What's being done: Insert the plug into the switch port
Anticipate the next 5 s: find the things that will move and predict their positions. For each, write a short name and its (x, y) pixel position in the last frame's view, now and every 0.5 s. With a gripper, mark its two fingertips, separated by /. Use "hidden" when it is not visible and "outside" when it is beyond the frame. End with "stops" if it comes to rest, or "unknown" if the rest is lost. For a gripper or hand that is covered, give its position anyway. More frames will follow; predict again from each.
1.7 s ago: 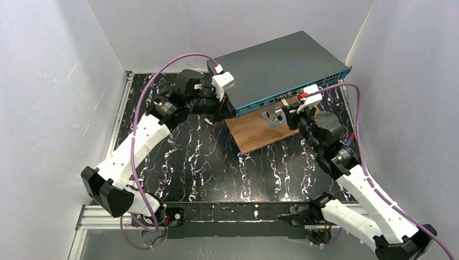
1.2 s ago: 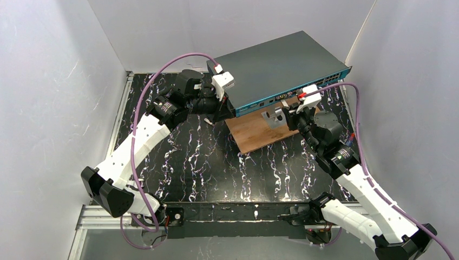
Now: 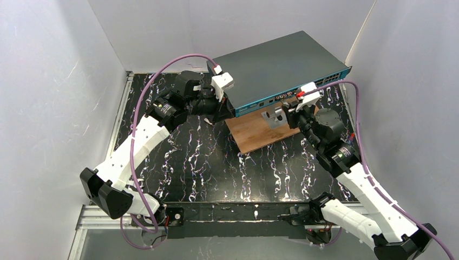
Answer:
small silver plug module: (285, 105) (285, 105) (285, 105) (285, 105) (281, 107) (262, 115) (251, 120) (251, 121) stops
left gripper: (236, 113)/(235, 116) (236, 113)/(235, 116) (236, 113)/(235, 118) (236, 112)/(234, 123) (236, 112)/(234, 128) (237, 112)/(237, 132) (244, 111)/(244, 131) (246, 116)/(247, 126) (246, 119)/(247, 127) (244, 120)/(246, 128) (244, 122)/(245, 129)
right gripper: (288, 105)/(282, 107) (288, 106)/(282, 108) (288, 107)/(283, 109) (289, 107)/(283, 110) (286, 109)/(280, 112) (268, 115)/(264, 120) (258, 119)/(254, 125) (257, 119)/(253, 126) (258, 120)/(253, 127) (259, 120)/(253, 131) (257, 121)/(253, 131)

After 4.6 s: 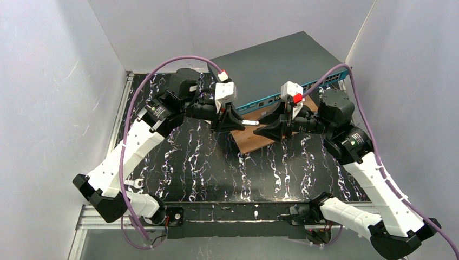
small silver plug module: (250, 123) (250, 124) (249, 124) (265, 117) (279, 113) (284, 106) stops
left gripper: (244, 121)/(245, 128) (244, 122)/(245, 129) (244, 118)/(245, 131) (235, 112)/(235, 125) (235, 110)/(236, 121) (235, 113)/(234, 119) stops
right gripper: (259, 120)/(253, 132) (257, 121)/(252, 130) (256, 122)/(252, 129) (272, 118)/(268, 123) (284, 115)/(279, 118) (288, 108)/(283, 111) stops

